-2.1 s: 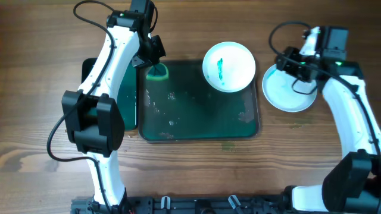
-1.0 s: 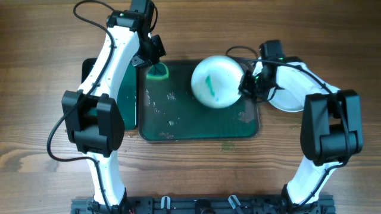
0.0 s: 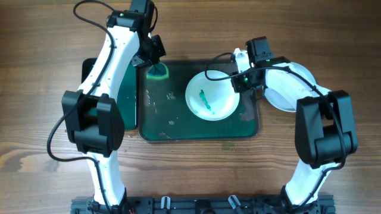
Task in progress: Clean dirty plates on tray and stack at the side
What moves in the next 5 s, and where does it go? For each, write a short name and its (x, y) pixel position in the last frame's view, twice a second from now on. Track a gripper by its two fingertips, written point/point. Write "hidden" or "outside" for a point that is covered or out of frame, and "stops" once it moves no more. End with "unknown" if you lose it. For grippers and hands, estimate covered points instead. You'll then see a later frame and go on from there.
white plate with green smear: (213, 95) (207, 89) (201, 83) (200, 83) (198, 83) (195, 84) (194, 90) (194, 84) (194, 85) (194, 86) (194, 88)
green sponge: (157, 72) (169, 75) (180, 79) (184, 85) (187, 87) (190, 80) (183, 93) (192, 90) (185, 88) (199, 83) (172, 86)
robot's left gripper: (155, 62)/(156, 62) (160, 61)/(160, 61) (181, 70)/(181, 69) (184, 79)/(184, 79) (204, 86)/(204, 86) (184, 72)/(184, 72) (193, 94)/(193, 94) (184, 80)/(184, 80) (193, 88)/(193, 88) (197, 74)/(197, 74) (169, 79)/(170, 79)
robot's right gripper: (234, 84)/(235, 84) (231, 94)/(231, 94) (224, 87)/(224, 87) (223, 87)/(223, 87) (222, 87)/(223, 87) (219, 87)/(220, 87) (218, 89)/(219, 89) stops

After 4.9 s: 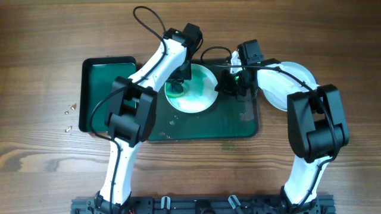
white plate with green smear: (192, 88) (204, 89) (222, 79) (234, 74) (234, 76) (225, 88) (279, 80) (290, 84) stops
green sponge: (175, 89) (160, 78) (158, 77) (158, 77) (158, 77) (158, 77) (158, 77) (151, 78) (120, 87) (116, 99) (116, 95)
robot's left gripper: (171, 81)/(171, 81) (155, 69)/(155, 69) (156, 68)/(156, 68) (156, 68)/(156, 68) (156, 68)/(156, 68) (156, 68)/(156, 68) (156, 67)/(156, 67) (154, 70)/(154, 70) (113, 73)/(113, 73) (102, 94)/(129, 90) (94, 68)/(124, 63)
robot's right gripper: (217, 89)/(217, 89) (229, 91)/(229, 91) (248, 76)/(248, 76) (251, 71)/(251, 71) (248, 73)/(248, 73) (250, 78)/(250, 78) (317, 85)/(317, 85) (307, 87)/(321, 96) (286, 64)/(301, 70) (284, 68)/(298, 73) (298, 79)/(332, 87)

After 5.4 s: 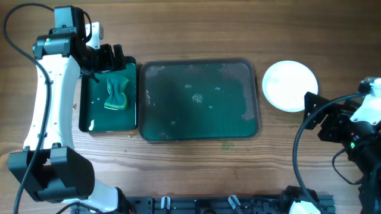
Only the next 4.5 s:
robot's left gripper: (95, 68)/(124, 62) (95, 68)/(124, 62) (95, 68)/(125, 62) (95, 68)/(125, 62) (94, 65)/(124, 60) (97, 74)/(131, 76) (106, 111)/(137, 114) stops
robot's right gripper: (307, 95)/(345, 101) (279, 94)/(322, 74) (266, 111)/(297, 102) (263, 113)/(293, 107) stops

